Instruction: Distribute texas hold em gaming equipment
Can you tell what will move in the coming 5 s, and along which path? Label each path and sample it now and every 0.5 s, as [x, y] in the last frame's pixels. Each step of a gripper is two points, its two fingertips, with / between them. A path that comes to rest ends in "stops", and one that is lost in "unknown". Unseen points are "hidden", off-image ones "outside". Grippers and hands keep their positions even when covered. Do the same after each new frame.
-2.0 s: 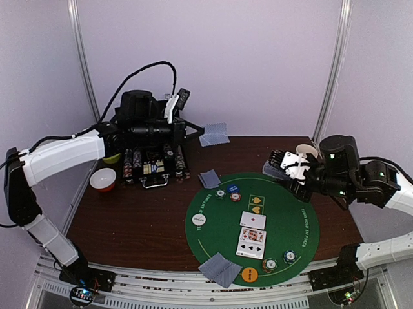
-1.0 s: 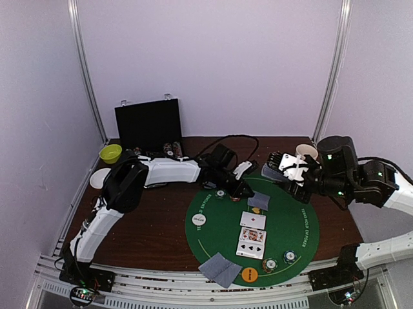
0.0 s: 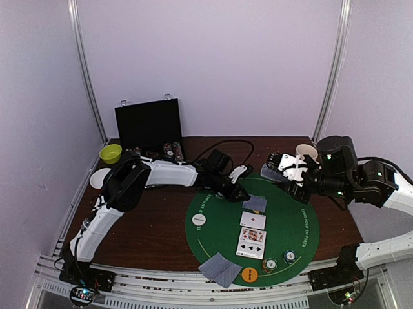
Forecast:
blue-backed playing card: [274, 172] [275, 171] [276, 170] [276, 170] [276, 171] [275, 175] [274, 175] [274, 175] [269, 170] [259, 161] [250, 156]
left gripper: [249, 199]/[250, 197] [250, 200]/[250, 198] [250, 204]/[251, 201] [247, 194]/[251, 190] [250, 176]/[253, 172] [263, 172]/[264, 165] [268, 166]/[270, 158] [268, 167]/[269, 160] [261, 162]/[262, 157] [250, 154]/[250, 150] [238, 149]/[239, 147]

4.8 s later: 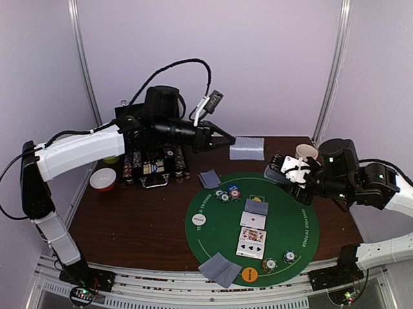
blue-backed playing card: [247, 149] [254, 169] [259, 184] [260, 189] stops
deck of blue-backed cards: [277, 175] [277, 176] [276, 177] [274, 178] [276, 177] [279, 175] [284, 175] [297, 189] [300, 199] [301, 204] [300, 204]
left gripper: [234, 142]/[235, 139] [245, 163]/[246, 160] [253, 179]/[253, 176] [254, 184]/[254, 183] [252, 180]/[253, 178] [250, 176]/[252, 173] [243, 164]/[246, 160] [204, 129]/[206, 125] [185, 129]/[188, 123] [172, 127]/[176, 120] [158, 130]/[161, 121]
right gripper: [277, 184]/[272, 165] [276, 185]/[271, 166] [274, 186]/[270, 167] [273, 187]/[267, 169] [276, 186]/[270, 167] [280, 185]/[273, 164] [285, 185]/[278, 163] [295, 197]/[289, 175] [294, 205]/[289, 183] [293, 209]/[289, 186] [294, 180]/[301, 151]

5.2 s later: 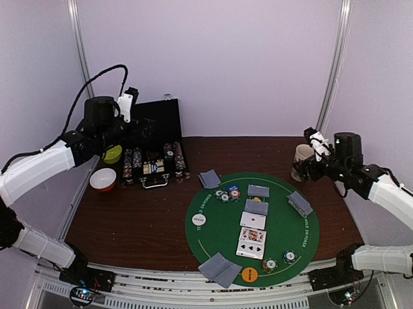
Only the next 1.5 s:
left gripper: [152, 131]/[156, 122] [118, 177]/[117, 168] [121, 180]/[119, 171] [117, 183]/[115, 172]
right gripper: [295, 167]/[307, 136] [312, 181]/[314, 165] [309, 189]/[311, 176] [307, 186]/[308, 173]

